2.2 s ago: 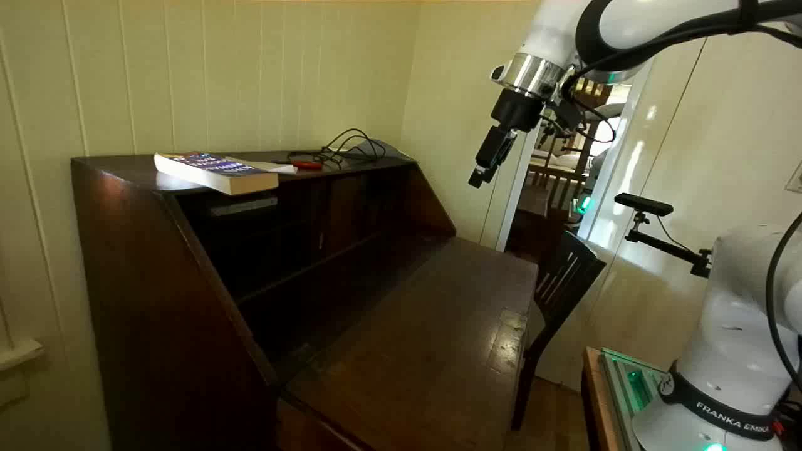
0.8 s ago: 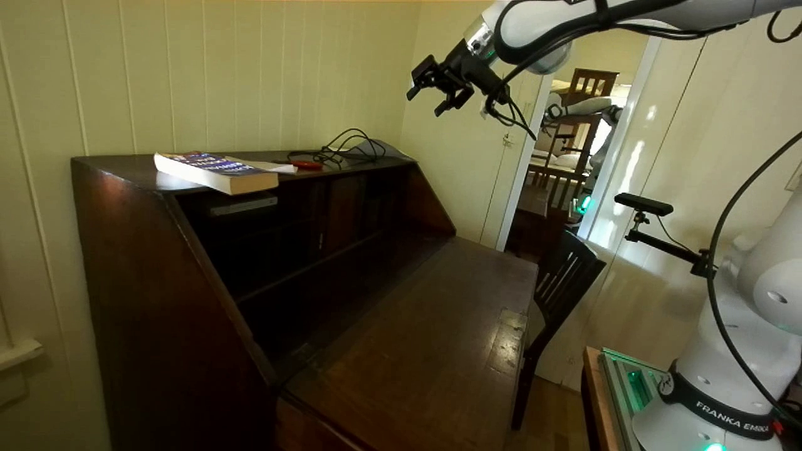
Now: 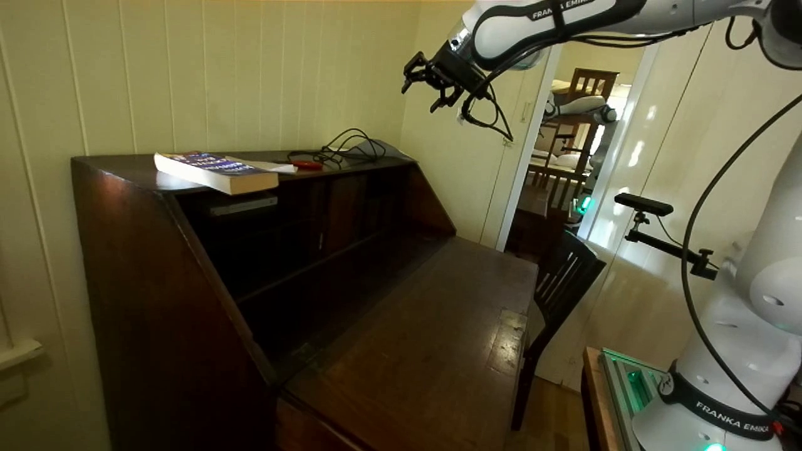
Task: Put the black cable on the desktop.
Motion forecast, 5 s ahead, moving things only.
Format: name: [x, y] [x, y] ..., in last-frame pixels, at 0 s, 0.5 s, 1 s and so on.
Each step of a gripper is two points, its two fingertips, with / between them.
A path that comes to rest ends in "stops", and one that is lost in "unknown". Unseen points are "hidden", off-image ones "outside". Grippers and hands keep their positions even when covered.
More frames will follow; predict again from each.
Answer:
black cable: [341, 150] [341, 150] [341, 150] [341, 150] [341, 150] [341, 150] [341, 150] [341, 150] [340, 150] [339, 142] [343, 99]
gripper: [430, 109]/[404, 92] [410, 121]/[386, 102] [393, 123]/[372, 102] [383, 129]/[365, 107] [383, 134]/[367, 113] [381, 130]/[368, 107] [377, 142]/[366, 120] [375, 147]/[368, 132] [371, 144]/[369, 140] [368, 138]/[367, 137] [351, 71]/[350, 69]

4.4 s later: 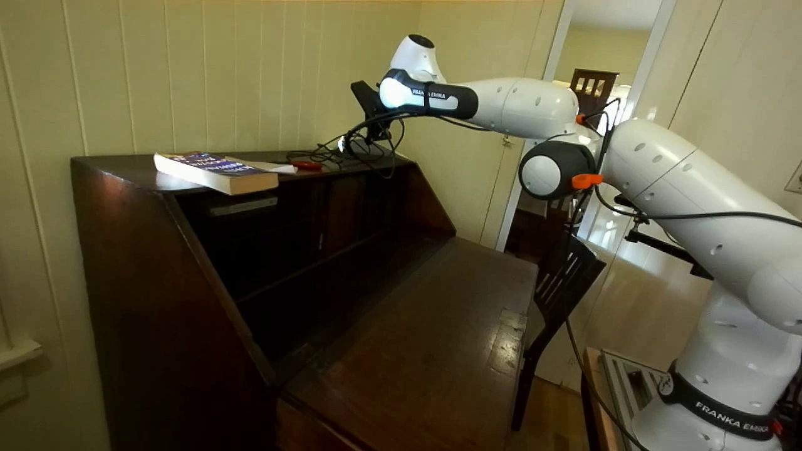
black cable: [338, 150] [343, 108] [347, 65] [352, 25] [367, 25] [394, 58] [397, 103] [385, 129] [382, 147] [384, 168] [395, 200]
gripper: [370, 143]/[369, 142] [352, 86]/[352, 85] [363, 11]/[362, 9] outside outside outside [429, 45]/[428, 44] [409, 81]/[408, 81] [408, 84]/[407, 83] [408, 106]/[406, 105] [420, 140]/[418, 140]

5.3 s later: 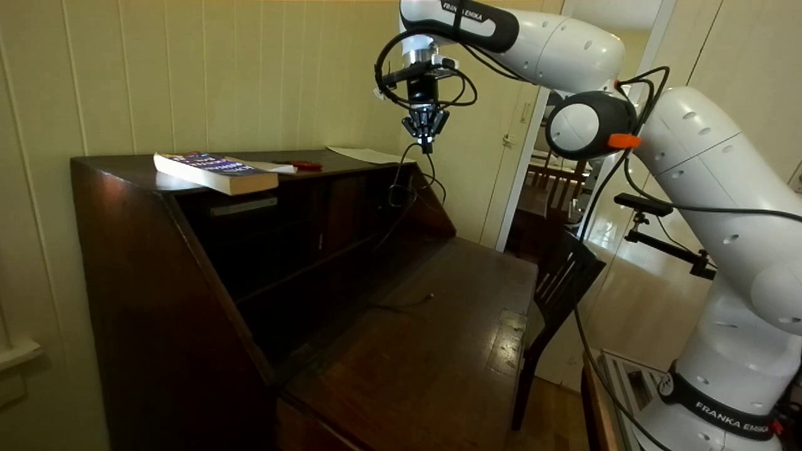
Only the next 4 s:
black cable: [402, 215] [399, 218] [389, 247] [385, 260] stops
gripper: [430, 153]/[428, 153] [427, 153]/[425, 153] [407, 202]/[406, 202] [407, 228]/[404, 228] [412, 196]/[394, 198] [428, 166]/[398, 176] [435, 159]/[405, 170] [422, 143]/[390, 155] [394, 133]/[362, 142]

